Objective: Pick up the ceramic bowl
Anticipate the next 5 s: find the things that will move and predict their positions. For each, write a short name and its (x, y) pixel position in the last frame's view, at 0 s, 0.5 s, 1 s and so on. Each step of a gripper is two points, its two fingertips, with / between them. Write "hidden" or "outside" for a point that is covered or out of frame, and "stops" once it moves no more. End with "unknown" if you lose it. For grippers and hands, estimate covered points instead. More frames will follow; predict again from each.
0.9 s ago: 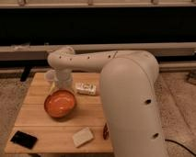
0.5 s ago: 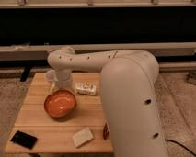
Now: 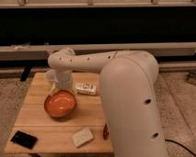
robot's right gripper: (53, 95)/(75, 94) (53, 96)/(75, 95) (53, 98)/(75, 97) (54, 99)/(75, 98) (54, 99)/(75, 98) (54, 100)/(75, 99) (54, 101)/(76, 100) (55, 101)/(76, 101) (55, 102)/(76, 101) (55, 102)/(76, 102) (55, 103)/(76, 103)

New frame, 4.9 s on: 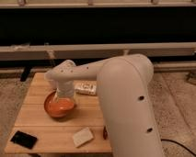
orange ceramic bowl: (60, 104) (60, 104) (58, 104) (56, 104) (54, 104) (54, 104) (53, 105) (53, 105) (53, 104) (52, 103) (52, 103)
robot's right gripper: (55, 103)/(76, 103) (55, 103)/(75, 104) (55, 104)/(75, 105) (56, 106)/(75, 106) (62, 107)/(70, 107) (65, 107)/(67, 107) (65, 105)/(68, 105) (66, 103)/(68, 103) (66, 101)/(68, 102) (65, 101)/(67, 101) (65, 100)/(67, 100)

